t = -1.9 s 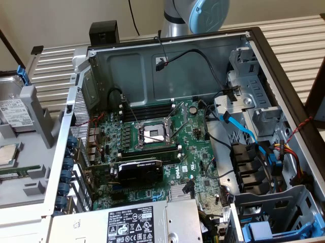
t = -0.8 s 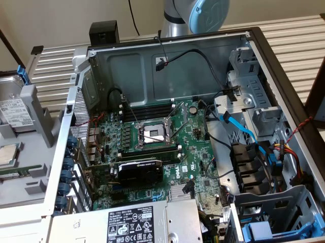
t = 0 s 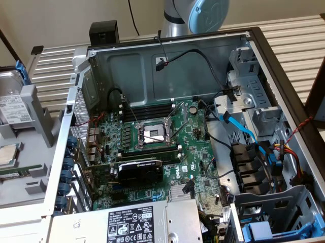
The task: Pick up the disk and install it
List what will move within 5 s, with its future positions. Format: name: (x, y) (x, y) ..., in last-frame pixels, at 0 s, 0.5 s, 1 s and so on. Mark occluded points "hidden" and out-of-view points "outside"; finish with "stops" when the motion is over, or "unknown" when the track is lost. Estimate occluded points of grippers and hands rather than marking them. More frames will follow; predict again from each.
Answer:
hard drive in blue caddy: (11, 98) (10, 93) (8, 88) (6, 81) (4, 74) (2, 65) (0, 54) (0, 47) (0, 39) (1, 28) (3, 17)

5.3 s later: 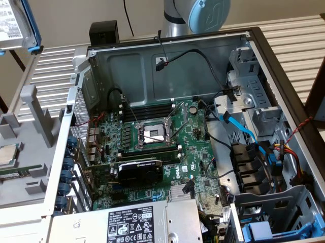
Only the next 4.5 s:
hard drive in blue caddy: (4, 11) (6, 4) (10, 0) (17, 0) (24, 0) (32, 0) (39, 0) (44, 0) (49, 0) (56, 0)

